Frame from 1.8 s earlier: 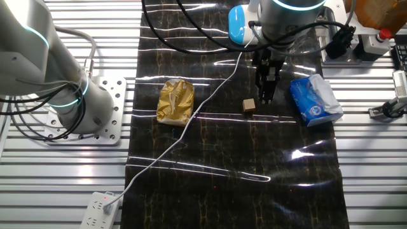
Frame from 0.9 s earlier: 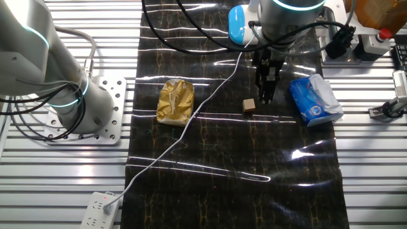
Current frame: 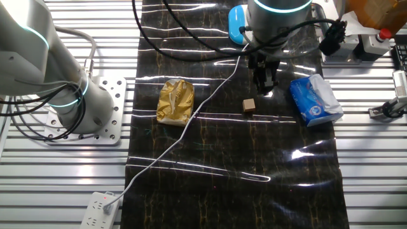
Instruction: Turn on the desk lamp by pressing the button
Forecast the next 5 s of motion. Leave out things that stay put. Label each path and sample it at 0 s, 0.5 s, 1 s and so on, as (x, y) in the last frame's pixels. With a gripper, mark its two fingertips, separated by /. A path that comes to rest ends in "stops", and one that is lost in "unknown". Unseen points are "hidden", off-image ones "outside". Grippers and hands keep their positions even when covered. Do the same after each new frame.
gripper: (257, 76)/(260, 92) (259, 83)/(260, 85) (260, 82)/(261, 83) stops

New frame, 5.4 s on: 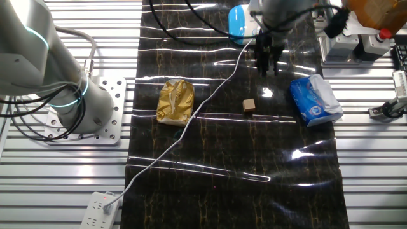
gripper: (260, 75)/(260, 75) (263, 57)/(263, 57) (262, 43)/(262, 43) (259, 35)/(259, 35) (260, 31)/(260, 31) (261, 32)/(261, 32) (262, 32)/(262, 37) (260, 33)/(264, 51) (259, 32)/(263, 56) (261, 36)/(265, 60) (264, 38)/(269, 62)

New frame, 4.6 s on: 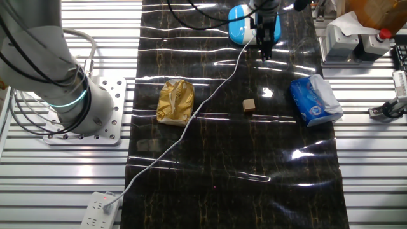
gripper: (262, 37)/(266, 62) (265, 38)/(270, 62) (265, 35)/(269, 59) (262, 36)/(266, 60) (259, 36)/(263, 60) (261, 35)/(264, 59) (258, 36)/(260, 60) (266, 34)/(267, 60) (265, 24)/(268, 50) (266, 30)/(269, 47) (269, 37)/(270, 41)

